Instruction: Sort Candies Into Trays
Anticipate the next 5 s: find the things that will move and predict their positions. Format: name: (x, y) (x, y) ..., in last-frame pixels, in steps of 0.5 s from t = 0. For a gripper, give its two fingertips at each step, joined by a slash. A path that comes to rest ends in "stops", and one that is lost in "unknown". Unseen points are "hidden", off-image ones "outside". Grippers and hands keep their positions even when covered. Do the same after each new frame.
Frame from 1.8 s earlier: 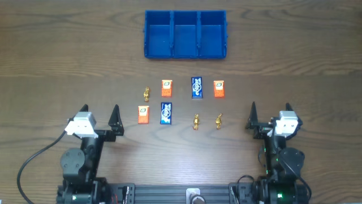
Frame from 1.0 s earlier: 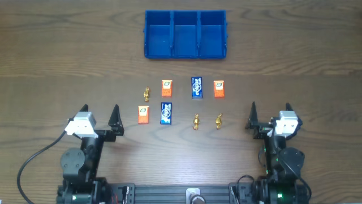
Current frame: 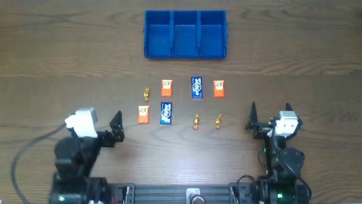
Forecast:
orange Tic Tac box: (144, 114) (144, 114) (144, 114) hidden hidden hidden hidden (161, 44) stops
robot's left gripper: (95, 106)/(123, 109) (123, 98)/(150, 100) (133, 110)/(158, 108) (137, 113)/(156, 113) (146, 111)/(154, 111) (153, 33)/(163, 32) (157, 22)/(166, 22) (154, 28)/(175, 28) (164, 82)/(183, 81) (167, 88)/(178, 87) (169, 68)/(178, 68)

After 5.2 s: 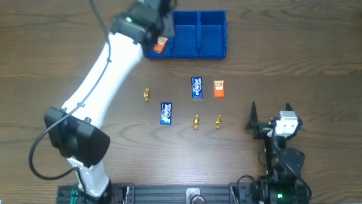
orange Tic Tac box: (219, 89) (219, 89) (219, 89) (219, 89) (219, 89) (219, 88) (198, 74) (176, 60) (155, 46) stops
robot's left gripper: (160, 18)/(170, 17) (160, 27)/(170, 27) (163, 18)/(191, 18) (216, 79)/(242, 80) (218, 85)/(235, 85) (221, 83)/(229, 83) (157, 8)/(167, 6) (159, 21)/(168, 21) (153, 21)/(175, 22) outside (71, 84)/(107, 88)

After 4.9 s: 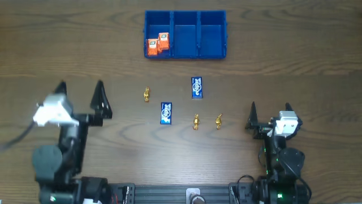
robot's left gripper: (67, 76)/(104, 79) (89, 97)/(119, 101) (92, 101)/(121, 104) stops
robot's right gripper: (254, 103)/(285, 103) (254, 103)/(285, 103) (254, 103)/(285, 103) (256, 101)/(287, 101) (245, 80)/(274, 79) (174, 87)/(199, 85) (155, 116)/(180, 113) (157, 113)/(177, 113) (162, 113)/(171, 113) (177, 44)/(187, 45) (186, 29)/(195, 29)

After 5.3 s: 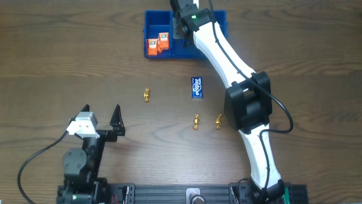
blue Eclipse gum pack: (197, 88) (197, 88) (197, 88) (197, 88) hidden hidden hidden hidden (179, 42) stops
robot's right gripper: (184, 29)/(192, 29) (176, 34)/(198, 33) (186, 70)/(211, 69) (188, 92)/(211, 93) (194, 91)/(201, 92) (182, 33)/(192, 33) (183, 29)/(192, 30) (178, 31)/(196, 32) (136, 71)/(156, 68) (141, 99)/(157, 98) (142, 94)/(156, 94)

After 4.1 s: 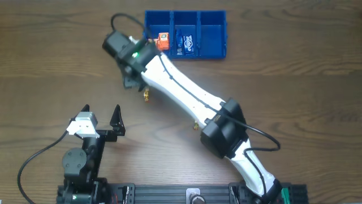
gold-wrapped candy: (147, 95) (147, 95) (147, 95) (148, 95) hidden hidden hidden hidden (214, 41) stops
robot's right gripper: (134, 82)/(153, 79) (140, 98)/(156, 97) (144, 95)/(155, 95) (148, 95)/(152, 95) (195, 29)/(199, 29) (211, 27)/(215, 28) (203, 30)/(221, 32) (188, 101)/(207, 101) (190, 120)/(202, 121) (194, 119)/(197, 119) (219, 29)/(223, 29)

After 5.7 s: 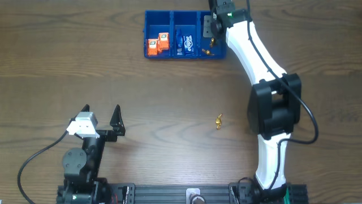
gold-wrapped candy: (219, 121) (219, 121) hidden hidden hidden hidden hidden (205, 48) stops
robot's right gripper: (209, 28)/(222, 28) (214, 98)/(229, 99) (210, 118)/(224, 119) (216, 120)/(220, 120) (211, 97)/(214, 97) (217, 18)/(220, 19) (207, 24)/(222, 25) (225, 5)/(250, 6) (267, 69)/(299, 77) (259, 95)/(289, 100) (256, 99)/(288, 100)

